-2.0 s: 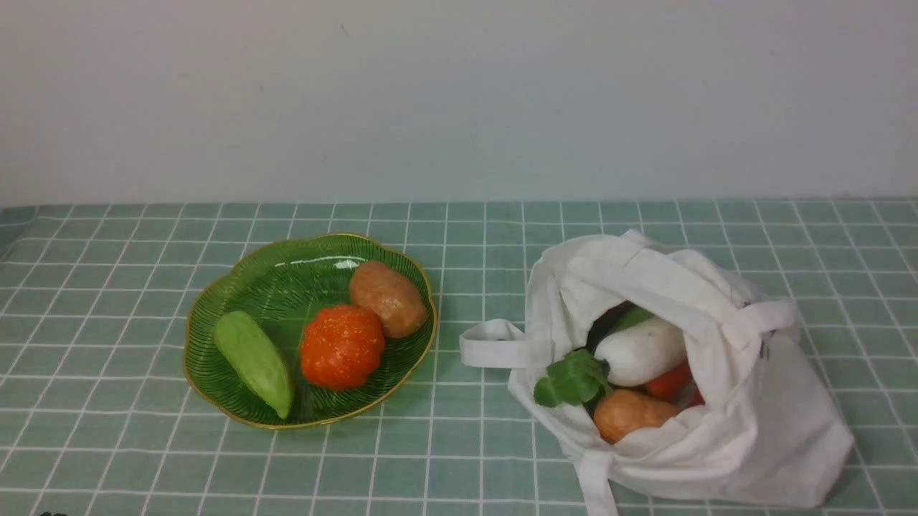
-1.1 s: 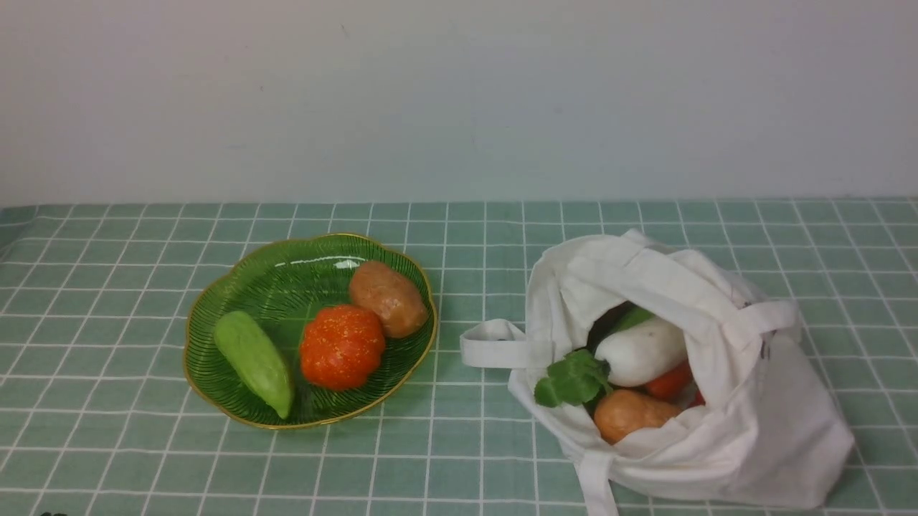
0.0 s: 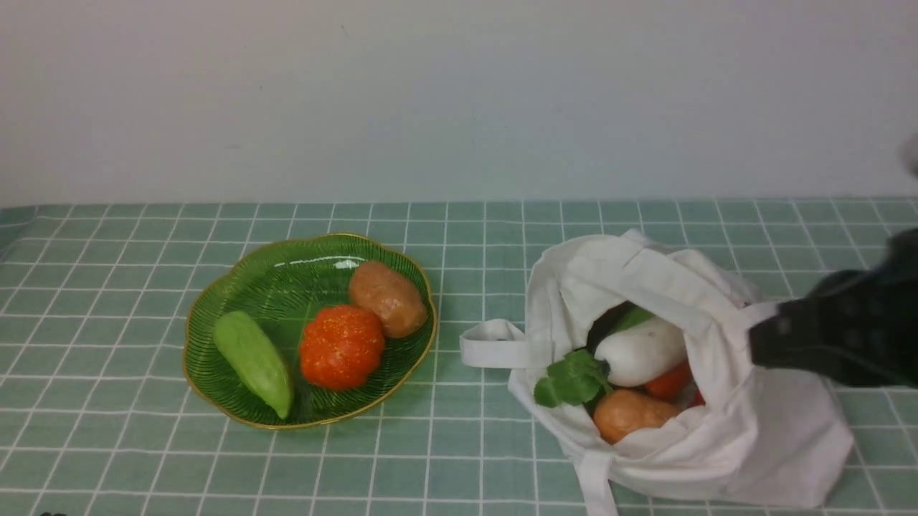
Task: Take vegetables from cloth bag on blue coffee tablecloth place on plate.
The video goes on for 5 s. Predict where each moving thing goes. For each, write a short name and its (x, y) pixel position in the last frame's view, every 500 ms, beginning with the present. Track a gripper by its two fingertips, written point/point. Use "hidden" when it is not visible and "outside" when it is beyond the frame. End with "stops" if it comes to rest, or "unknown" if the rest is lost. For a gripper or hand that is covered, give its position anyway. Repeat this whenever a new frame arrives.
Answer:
white radish with green leaves: (620, 360) (618, 362) (614, 354) (623, 327) (627, 325) (631, 329) (636, 334) (639, 337) (634, 338) (633, 361) (653, 421)
white cloth bag: (677, 376) (677, 376) (677, 377) (678, 372) (678, 367) (678, 366) (678, 368) (678, 369) (677, 370) (671, 376) (668, 395)
brown potato: (637, 417) (637, 417) (637, 414) (637, 401) (637, 394) (637, 394) (638, 395) (638, 395) (637, 397) (646, 419) (670, 446)
robot's right gripper: (771, 342)/(771, 342) (631, 393)/(634, 393) (629, 340)/(664, 357) (615, 306)/(670, 353) (629, 299)/(670, 340) (640, 322)/(641, 323) (635, 330)/(661, 341) (631, 299)/(687, 346) (630, 313)/(673, 351) (613, 309)/(660, 342) (631, 400)/(688, 405)

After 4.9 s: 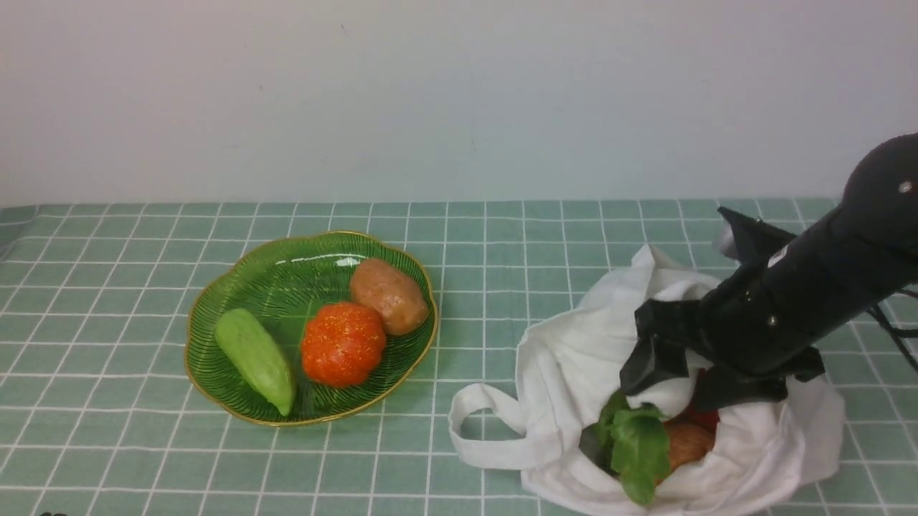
white radish with green leaves: (653, 419) (658, 424) (673, 405) (687, 425) (623, 343) (407, 290) (344, 287) (324, 287) stops
robot's right gripper: (630, 376)/(686, 393) (624, 407)/(697, 402) (665, 411)/(672, 411) (713, 448)/(714, 448) (686, 393)/(687, 392) (429, 276)/(430, 275) (334, 261)/(344, 259) (342, 175)/(385, 164) (759, 43)/(759, 43) outside outside

